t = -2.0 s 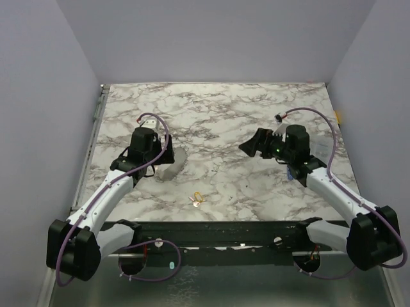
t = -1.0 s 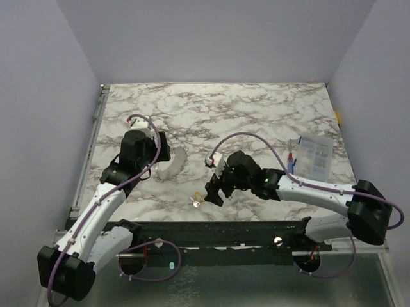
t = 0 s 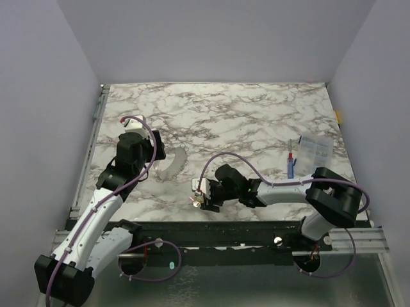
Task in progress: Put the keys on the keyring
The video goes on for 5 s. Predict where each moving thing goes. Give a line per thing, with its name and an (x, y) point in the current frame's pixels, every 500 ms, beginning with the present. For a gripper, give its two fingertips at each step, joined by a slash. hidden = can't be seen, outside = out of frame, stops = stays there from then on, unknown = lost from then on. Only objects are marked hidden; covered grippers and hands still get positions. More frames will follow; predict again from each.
robot's left gripper: (143, 145)/(163, 143) (146, 148)/(164, 146) (162, 167)/(175, 163) (165, 181)/(174, 176) (170, 178)/(176, 174) (170, 177)/(175, 174) (172, 177)/(175, 174) (174, 175)/(174, 175) (178, 175)/(178, 175) (184, 179)/(185, 178) (179, 179)/(186, 176)
robot's right gripper: (201, 209)/(200, 193) (198, 197)/(201, 181) (214, 188)/(224, 175) (219, 187)/(231, 175) (221, 187)/(233, 177) (221, 188)/(234, 178) (221, 189)/(234, 179) (221, 190)/(233, 180) (221, 191)/(234, 181) (222, 194)/(234, 183) (219, 195)/(231, 184)

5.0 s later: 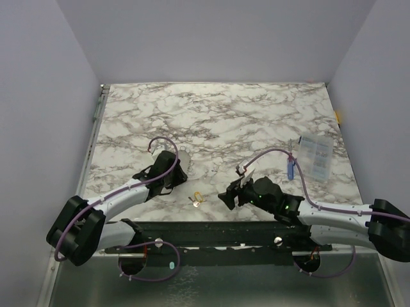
flat metal plate with keyrings: (179, 166) hidden (178, 163) hidden hidden hidden hidden hidden (181, 165) (196, 167) (212, 173)
robot's left gripper: (179, 179)/(186, 176) (181, 171)/(191, 170) (190, 168)/(197, 181) (183, 176)/(183, 185) (186, 180)/(185, 185) (188, 178)/(187, 182) (186, 178)/(185, 183) (186, 179)/(186, 179) (188, 176)/(188, 176) (200, 171)/(200, 171) (214, 169)/(214, 169)
robot's right gripper: (219, 195)/(231, 184) (218, 194)/(230, 183) (222, 194)/(234, 182) (223, 193)/(236, 181) (223, 191)/(235, 180) (223, 192)/(235, 181) (222, 193)/(234, 181) (223, 194)/(234, 182) (223, 192)/(235, 180) (225, 191)/(237, 179) (224, 189)/(236, 175)

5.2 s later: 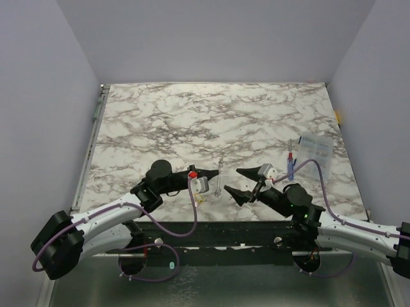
flat metal plate with keyrings: (219, 178) (218, 181) (218, 185) (219, 187) (219, 187) (219, 188) (219, 189) (220, 184) (224, 189) (228, 190) (231, 187)
robot's left gripper: (219, 172)/(219, 172) (222, 177)/(222, 177) (224, 182)/(224, 182) (225, 183)/(225, 183) (225, 183)/(225, 183) (225, 183)/(225, 183) (225, 183)/(225, 183) (224, 179)/(225, 183) (220, 175)/(222, 188) (214, 168)/(218, 183) (218, 174)/(219, 185)
robot's right gripper: (225, 186)/(236, 170) (221, 188)/(227, 173) (222, 186)/(226, 176) (223, 185)/(225, 179) (223, 184)/(224, 181) (223, 183)/(223, 183) (224, 183)/(224, 183) (225, 180)/(225, 180) (227, 176)/(227, 176) (230, 175)/(230, 175) (235, 178)/(235, 178)

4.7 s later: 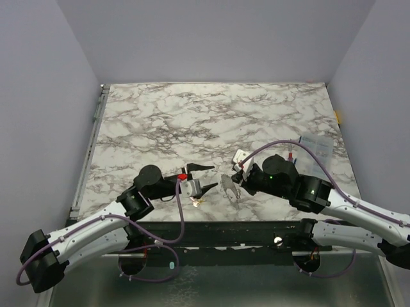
flat metal plate with keyrings: (230, 191) (232, 185) (231, 189) (229, 193) (229, 193) (229, 189) (225, 185) (221, 187) (221, 192) (221, 196) (221, 196)
robot's left gripper: (215, 168)/(218, 183) (220, 176)/(221, 186) (224, 176)/(224, 185) (226, 178)/(226, 185) (228, 180)/(228, 182) (228, 179)/(228, 179) (224, 175)/(224, 175) (222, 175)/(222, 175) (221, 177)/(221, 177) (222, 183)/(222, 183) (222, 185)/(222, 185)
robot's right gripper: (232, 177)/(232, 177) (235, 179)/(235, 179) (234, 181)/(234, 181) (232, 183)/(232, 183) (231, 183)/(231, 183) (230, 183)/(232, 177) (237, 180)/(241, 173) (223, 182)/(225, 176) (221, 184)/(223, 177) (228, 188)/(229, 182) (223, 189)/(223, 184)

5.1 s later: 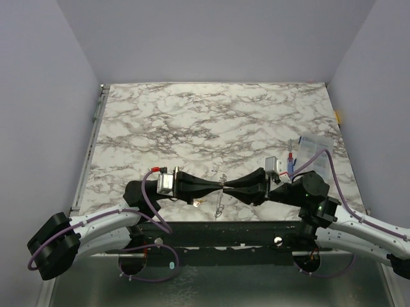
flat metal plate with keyrings: (221, 196) (222, 198) (223, 200) (225, 203) (225, 203) (224, 200) (220, 195) (217, 197) (219, 196) (221, 198) (225, 196)
robot's left gripper: (222, 185)/(222, 185) (222, 185)/(222, 185) (224, 187)/(224, 187) (225, 189)/(225, 189) (225, 189)/(225, 192) (223, 184)/(224, 191) (221, 179)/(222, 192) (220, 174)/(220, 186) (223, 175)/(223, 183) (225, 174)/(224, 183) (227, 178)/(226, 186)

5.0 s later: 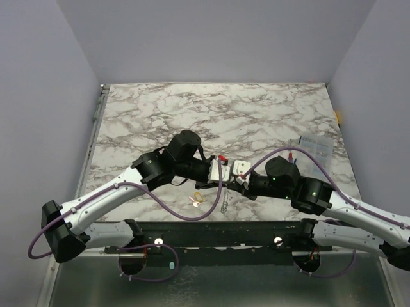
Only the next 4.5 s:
flat metal plate with keyrings: (225, 196) (225, 196) (224, 196) (224, 194) (226, 194) (227, 194) (223, 193) (229, 190) (224, 186) (223, 188)
robot's left gripper: (228, 179)/(226, 186) (229, 177)/(227, 187) (230, 179)/(229, 187) (233, 176)/(230, 188) (227, 178)/(225, 189) (228, 177)/(227, 182) (229, 179)/(229, 179) (229, 179)/(229, 179) (220, 177)/(220, 177) (219, 176)/(219, 176)
robot's right gripper: (227, 186)/(227, 186) (228, 186)/(228, 186) (231, 187)/(231, 187) (232, 185)/(232, 185) (230, 183)/(230, 183) (229, 183)/(229, 183) (230, 183)/(230, 182) (234, 178)/(238, 168) (234, 180)/(238, 170) (222, 182)/(224, 173)

